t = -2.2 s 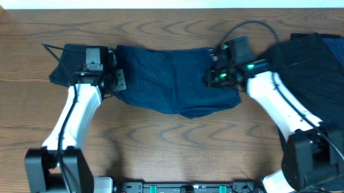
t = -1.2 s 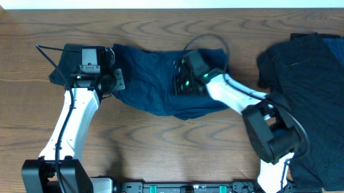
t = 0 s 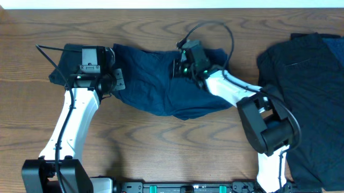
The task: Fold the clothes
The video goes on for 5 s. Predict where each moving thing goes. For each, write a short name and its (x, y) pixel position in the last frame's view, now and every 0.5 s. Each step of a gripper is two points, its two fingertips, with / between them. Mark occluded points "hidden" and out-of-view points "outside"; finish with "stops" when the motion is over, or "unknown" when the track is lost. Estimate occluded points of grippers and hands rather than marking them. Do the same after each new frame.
navy blue shorts: (172, 81) (172, 81) (172, 81) (170, 81) (162, 79) (165, 78) (171, 78) (176, 79) (179, 80) stops
robot's left gripper: (117, 79)/(118, 79) (117, 79)/(118, 79) (117, 79)/(118, 79) (116, 80)/(117, 80) (110, 69)/(111, 69) (120, 66)/(121, 66) (137, 61)/(137, 61) (161, 66)/(162, 66) (176, 67)/(176, 67) (188, 72)/(188, 72) (195, 72)/(196, 72)
robot's right gripper: (170, 64)/(170, 64) (168, 59)/(168, 59) (170, 63)/(170, 63) (216, 64)/(216, 64) (219, 76)/(219, 76) (209, 98)/(209, 98) (207, 101)/(207, 101) stops

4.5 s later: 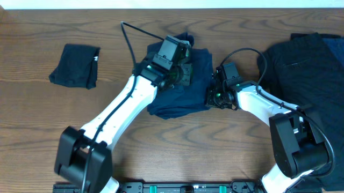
navy blue shorts: (180, 80) (180, 79) (180, 79) (181, 79) (183, 80) (189, 86) (191, 87) (190, 87) stops
robot's left gripper: (188, 72)/(188, 72) (195, 72)/(196, 72) (198, 73)/(199, 73) (199, 73)/(200, 73) (200, 72)/(205, 72) (197, 71)/(209, 72) (179, 74)/(192, 75) (176, 84)/(188, 85) (176, 80)/(189, 81) (196, 93)/(196, 93) (199, 110)/(199, 110)
robot's right gripper: (207, 102)/(207, 102) (206, 102)/(207, 102) (206, 102)/(207, 102) (206, 102)/(207, 102) (206, 102)/(206, 102) (225, 96)/(229, 97) (222, 88)/(222, 88) (218, 106)/(218, 106) (214, 104)/(214, 104) stops

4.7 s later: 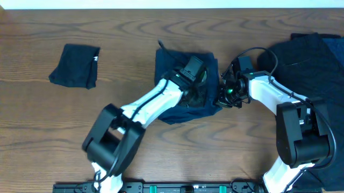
navy blue shorts: (188, 86) (188, 86) (188, 86) (188, 86) (188, 86) (188, 86) (188, 86) (185, 83) (179, 75) (175, 72) (173, 73)
robot's left gripper: (200, 102)/(201, 102) (199, 110)/(199, 110) (202, 102)/(203, 102) (211, 97)/(211, 97) (207, 106)/(208, 106) (204, 105)/(205, 105) (190, 111)/(191, 112) (174, 116)/(175, 116) (140, 86)/(143, 85) (128, 75)/(145, 71) (173, 81)/(176, 81)
robot's right gripper: (214, 104)/(214, 104) (213, 107)/(214, 108) (211, 64)/(211, 64) (209, 57)/(210, 57) (208, 60)/(211, 60) (230, 55)/(252, 58) (231, 59)/(252, 63) stops

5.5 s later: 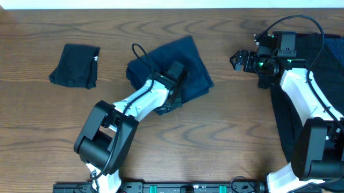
navy blue shorts: (171, 75) (167, 78) (164, 80) (164, 80) (164, 80) (164, 80) (163, 81) (162, 82) (161, 83) (160, 84) (136, 67)
robot's left gripper: (168, 105)/(170, 105) (148, 105)/(150, 105) (128, 96)/(153, 91) (127, 101)/(151, 95) (129, 103)/(152, 98) (138, 102)/(151, 98) (133, 103)/(151, 98) (125, 107)/(146, 100) (131, 105)/(143, 101) (135, 102)/(136, 101) (115, 72)/(116, 72)

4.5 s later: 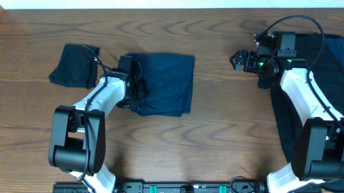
navy blue shorts: (160, 84) (136, 67) (108, 57) (79, 59) (74, 64) (75, 68) stops
robot's left gripper: (135, 102)/(136, 101) (115, 72)/(116, 72) (77, 69)/(78, 69) (51, 74)/(52, 74) (43, 84)/(56, 72) (48, 79)/(51, 75) (92, 68)/(93, 67) (106, 73)/(126, 65) stops

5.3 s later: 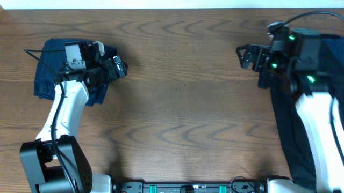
robot's left gripper: (105, 73)/(126, 65) (106, 73)/(126, 65) (106, 73)/(126, 65) (106, 73)/(126, 65) (106, 73)/(126, 65) (106, 73)/(126, 65) (106, 73)/(126, 65) (106, 73)/(126, 65) (106, 73)/(126, 65) (94, 58)/(118, 52) (60, 83)/(102, 91)
robot's right gripper: (237, 48)/(262, 49) (251, 80)/(285, 64) (269, 157)/(307, 136) (253, 122)/(287, 108) (252, 105)/(284, 98) (246, 106)/(275, 101) (243, 110)/(271, 105) stops

